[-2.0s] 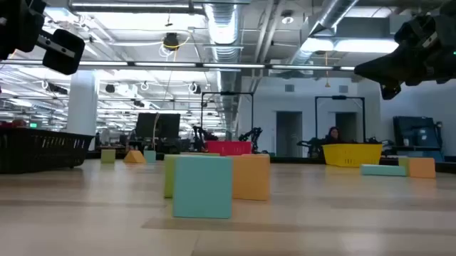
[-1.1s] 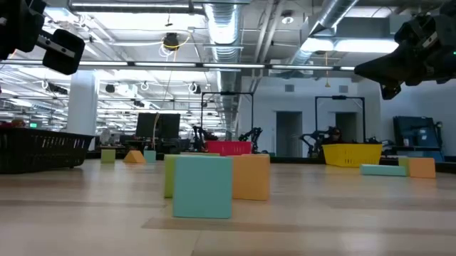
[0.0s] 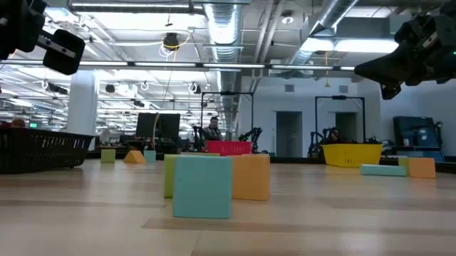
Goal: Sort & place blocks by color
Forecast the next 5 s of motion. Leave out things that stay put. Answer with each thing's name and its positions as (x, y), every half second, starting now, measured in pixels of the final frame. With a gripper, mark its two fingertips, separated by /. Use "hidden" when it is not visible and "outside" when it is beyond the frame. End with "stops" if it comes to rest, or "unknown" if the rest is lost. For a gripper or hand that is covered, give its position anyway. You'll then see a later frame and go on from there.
orange block: (422, 168) (422, 168) (422, 168) (422, 168) (422, 168) (422, 168) (422, 168) (424, 163) (414, 132) (354, 98) (354, 132)
robot's left gripper: outside outside (116, 27)/(116, 27) (129, 37)/(129, 36) (154, 47)/(159, 42) (156, 47)/(162, 45) (155, 53)/(161, 53) stops
robot's right gripper: (355, 71)/(354, 74) (354, 68)/(352, 71) (349, 61)/(349, 63) (345, 81)/(347, 85) (389, 109)/(390, 113) (453, 127)/(414, 130) (446, 150)/(406, 148) (446, 175)/(412, 170) (410, 127)/(394, 127) (346, 101)/(349, 100) (347, 136)/(354, 135)

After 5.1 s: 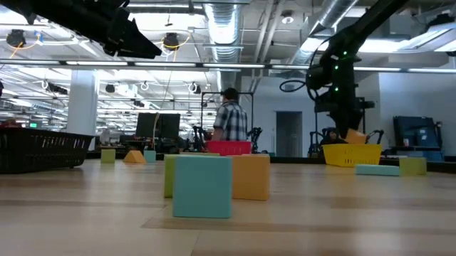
small teal block: (150, 156) (150, 156) (150, 156) (150, 156) (150, 156) (150, 156) (150, 156) (150, 156) (172, 136) (194, 116) (234, 127)
robot's left gripper: (155, 57)/(160, 54) (152, 63)/(157, 61) (151, 65)/(156, 64) (157, 86)/(161, 84) (169, 108)/(173, 111) (151, 127)/(156, 130) (149, 152)/(152, 156) (147, 155)/(151, 157) (149, 155)/(151, 156) (199, 119)/(200, 118) (234, 129)/(236, 130)
robot's right gripper: (345, 139)/(351, 138) (346, 154)/(357, 151) (341, 127)/(353, 126) (289, 95)/(293, 98) (267, 64)/(268, 74) (268, 64)/(269, 75) (268, 65)/(269, 75) (268, 67)/(269, 77) (269, 69)/(270, 78) (269, 71)/(270, 80) (267, 76)/(270, 83)

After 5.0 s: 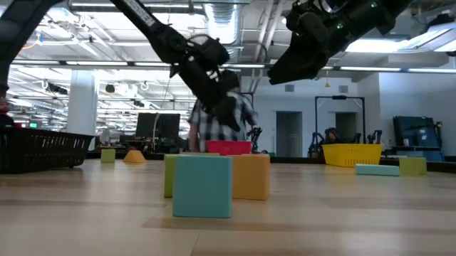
robot's left gripper: (234, 129)/(236, 130) (231, 140)/(235, 141) (226, 101)/(234, 98) (191, 69)/(191, 59) (170, 84)/(163, 76) (170, 83)/(165, 77) (170, 83)/(166, 76) (170, 84)/(166, 76) (170, 83)/(166, 75) (167, 86)/(157, 73) (162, 95)/(150, 83)
robot's right gripper: (267, 76)/(270, 83) (267, 76)/(270, 83) (271, 84)/(275, 90) (288, 95)/(289, 104) (243, 115)/(240, 118) (245, 144)/(238, 146) (246, 161)/(239, 161) (235, 131)/(227, 133) (245, 106)/(223, 107) (203, 63)/(183, 71) (145, 109)/(156, 116)

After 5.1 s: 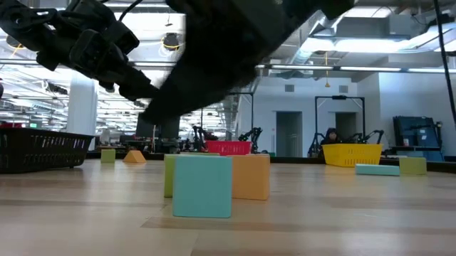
green cube: (185, 176) (186, 176) (164, 154) (105, 107) (56, 87) (50, 114) hidden hidden hidden hidden hidden
robot's left gripper: (162, 95)/(150, 84) (159, 97)/(143, 86) (159, 97)/(143, 86) (142, 104)/(152, 109) (120, 94)/(134, 106) (121, 97)/(134, 109) (123, 98)/(135, 111) (161, 103)/(158, 98) (175, 65)/(166, 55) (177, 54)/(171, 46) (177, 55)/(171, 47)
robot's right gripper: (140, 117)/(153, 122) (168, 167)/(178, 163) (182, 176)/(186, 170) (97, 66)/(107, 70) (49, 77)/(62, 80) (46, 104)/(71, 107) (96, 68)/(115, 75) (302, 101)/(293, 101) outside/(440, 108) outside outside

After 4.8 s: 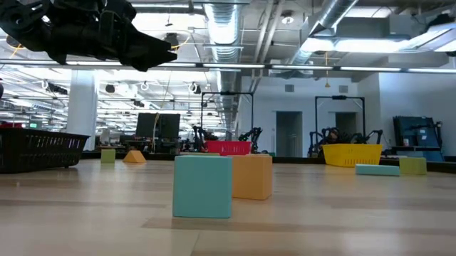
orange block: hidden hidden hidden hidden (343, 113) (351, 141) (355, 146) hidden hidden hidden hidden
robot's left gripper: (177, 56)/(171, 48) (177, 54)/(171, 47) (177, 54)/(172, 46) (177, 54)/(172, 44) (176, 59)/(173, 48) (174, 71)/(173, 61) (174, 71)/(173, 61) (174, 72)/(173, 62) (173, 73)/(172, 65) (174, 70)/(174, 58) (174, 69)/(174, 57)
robot's right gripper: outside outside outside (315, 70)/(319, 69) (335, 117)/(341, 115) (348, 146)/(353, 143) (353, 151)/(360, 144) (352, 137)/(362, 129) (372, 140)/(385, 136) (407, 158)/(421, 150) (420, 176)/(433, 168)

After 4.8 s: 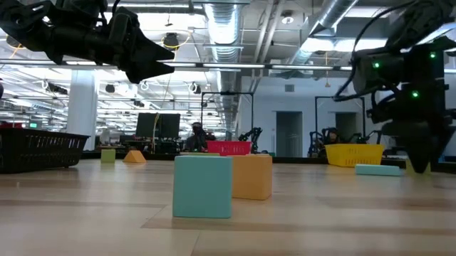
green block: (418, 166) (418, 166) (364, 142) (280, 93) (230, 69) (204, 61) (177, 53) (167, 48) (167, 44) (168, 40) (161, 42)
robot's left gripper: (174, 69)/(174, 57) (174, 69)/(174, 57) (173, 73)/(173, 61) (172, 78)/(172, 67) (171, 63)/(154, 49) (167, 51)/(152, 57) (169, 54)/(162, 61) (170, 48)/(163, 55) (171, 35)/(168, 41) stops
robot's right gripper: (424, 172)/(437, 164) (416, 176)/(426, 168) (361, 145)/(367, 144) (259, 80)/(262, 86) (223, 59)/(224, 69) (194, 66)/(196, 77) (167, 49)/(168, 62) (164, 41)/(166, 54) (165, 35)/(166, 48) (164, 31)/(166, 44) (163, 26)/(164, 42)

